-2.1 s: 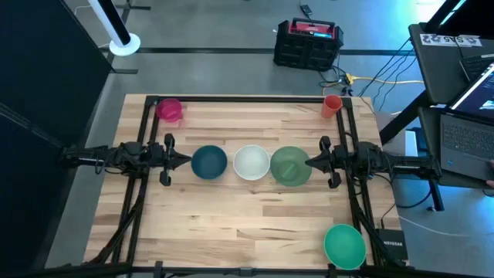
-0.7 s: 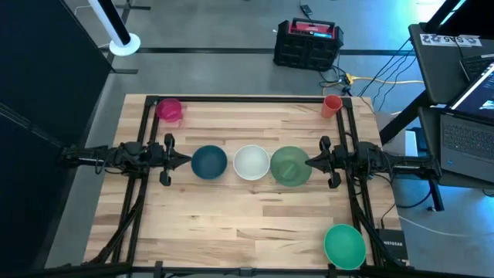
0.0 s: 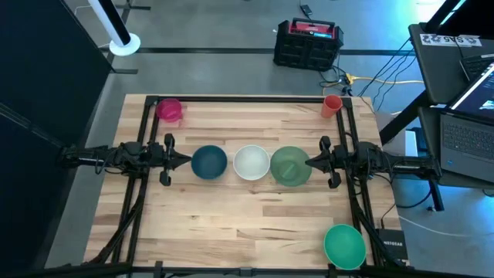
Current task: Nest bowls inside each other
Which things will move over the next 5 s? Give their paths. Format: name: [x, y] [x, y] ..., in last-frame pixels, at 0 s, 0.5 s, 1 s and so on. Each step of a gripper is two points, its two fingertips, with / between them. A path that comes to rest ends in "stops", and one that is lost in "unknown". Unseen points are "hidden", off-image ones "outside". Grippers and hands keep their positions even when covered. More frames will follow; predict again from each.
robot's left gripper: [192, 159]/[192, 159] [192, 159]/[192, 159] [192, 156]/[192, 156] [192, 156]/[192, 156] [191, 150]/[191, 150] [187, 136]/[187, 136] [187, 136]/[187, 136] [187, 139]/[187, 139] stops
robot's right gripper: [306, 162]/[306, 162] [305, 153]/[305, 153] [306, 146]/[306, 145] [307, 145]/[307, 145] [307, 144]/[307, 144] [318, 120]/[318, 120] [286, 102]/[286, 102] [259, 126]/[262, 119] [257, 147]/[260, 139] [257, 153]/[259, 146] [256, 147]/[256, 147]

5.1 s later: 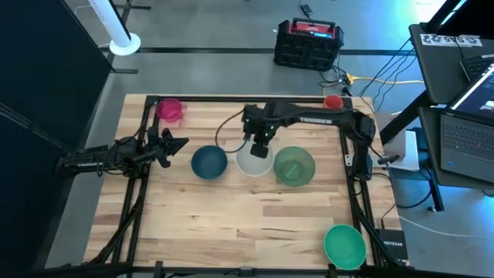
white bowl: [254, 159] [289, 160] [276, 162] [263, 163] [256, 160] stops
pale green bowl: [294, 166] [294, 167] [280, 166] [266, 165] [258, 162] stops
dark blue bowl: [209, 162] [209, 162] [209, 162] [209, 162] [209, 162] [209, 162] [209, 162] [209, 162] [209, 162] [213, 160] [230, 150]
robot's left gripper: [188, 140]/[188, 140] [188, 140]/[188, 140] [189, 140]/[189, 140] [189, 140]/[189, 140] [189, 140]/[189, 140] [188, 138]/[188, 138] [191, 136]/[192, 139] [206, 136]/[209, 144] [209, 137]/[209, 145] [210, 148]/[209, 153] [225, 137]/[225, 137]
robot's right gripper: [257, 142]/[257, 142] [283, 145]/[283, 145] [291, 158]/[291, 158] [269, 153]/[269, 153] [257, 147]/[258, 145] [252, 144]/[254, 137] [259, 111]/[262, 102] [315, 99]/[319, 89] [339, 115]/[342, 106] [338, 116]/[343, 108] [341, 125]/[347, 117]

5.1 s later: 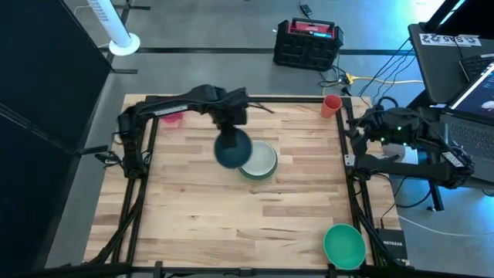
dark blue bowl: [233, 148] [241, 152] [249, 157] [255, 160] stops
robot's left gripper: [235, 134]/[235, 134] [255, 142]/[256, 143] [254, 145]/[255, 150] [254, 138]/[255, 144] [257, 139]/[257, 146] [267, 136]/[268, 143] [262, 136]/[262, 144] [238, 139]/[236, 147] [235, 133]/[232, 141] stops
robot's right gripper: [341, 130]/[346, 122] [342, 139]/[346, 131] [344, 141]/[348, 134] [338, 150]/[341, 142] [334, 153]/[336, 145] [334, 154]/[336, 146] [330, 164]/[329, 155] [319, 184]/[317, 175] [334, 216]/[328, 206] [332, 239]/[327, 228] [327, 242]/[323, 231]

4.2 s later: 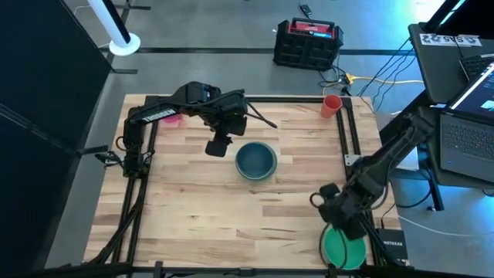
bright teal bowl: [344, 246] [344, 247] [344, 247] [328, 238] [308, 226] [285, 196] [262, 162] [255, 162] stops
robot's left gripper: [235, 133]/[232, 141] [235, 134]/[232, 142] [235, 134]/[232, 142] [235, 134]/[232, 142] [235, 134]/[232, 142] [233, 140]/[231, 148] [220, 125]/[218, 134] stops
robot's right gripper: [335, 228]/[329, 217] [331, 245]/[327, 234] [325, 241]/[322, 230] [331, 241]/[327, 230] [322, 230]/[322, 230] [280, 176]/[280, 176] [257, 141]/[257, 141] [258, 151]/[258, 150] [255, 153]/[257, 145] [253, 146]/[255, 137] [254, 143]/[256, 134]

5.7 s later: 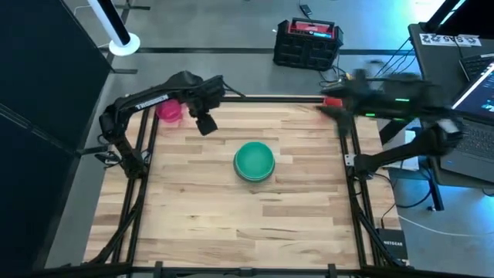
small pink bowl: [169, 110] [169, 110] [169, 110] [176, 110] [206, 116] [243, 141] [252, 155] [253, 159] stops
robot's left gripper: [202, 115]/[205, 122] [185, 104]/[191, 107] [176, 112]/[181, 114] [184, 116]/[186, 117] [214, 119]/[214, 119] [246, 147]/[246, 147] [256, 163]/[256, 163] [254, 173]/[254, 173] [255, 171]/[255, 175] [251, 164]/[250, 170] [254, 140]/[254, 146]
robot's right gripper: [312, 105]/[317, 93] [370, 101]/[374, 90] [375, 101]/[379, 90] [372, 102]/[378, 91] [373, 107]/[380, 96] [367, 122]/[373, 113] [364, 127]/[369, 118] [363, 129]/[368, 120] [363, 131]/[367, 121] [362, 131]/[366, 122] [345, 140]/[346, 129]

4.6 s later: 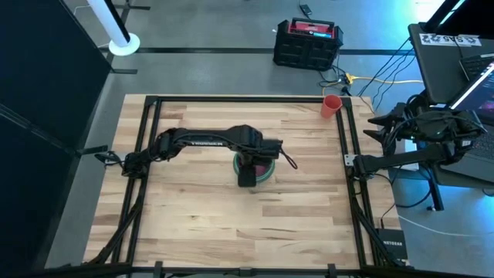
red cup: [331, 106] [331, 106] [331, 106] [331, 106] [331, 106] [328, 107] [312, 115] hidden hidden hidden hidden
robot's left gripper: [251, 161]/[251, 166] [255, 131]/[255, 138] [236, 111]/[236, 118] [213, 98]/[213, 104] [208, 93]/[208, 100] stops
robot's right gripper: [362, 131]/[365, 122] [332, 145]/[334, 133] [305, 123]/[311, 114] [319, 102]/[327, 96] [319, 108]/[327, 102] [321, 110]/[323, 109] [307, 119]/[307, 119] [295, 146]/[295, 146] [286, 163]/[286, 163] [287, 171]/[287, 171] [283, 172]/[283, 171]

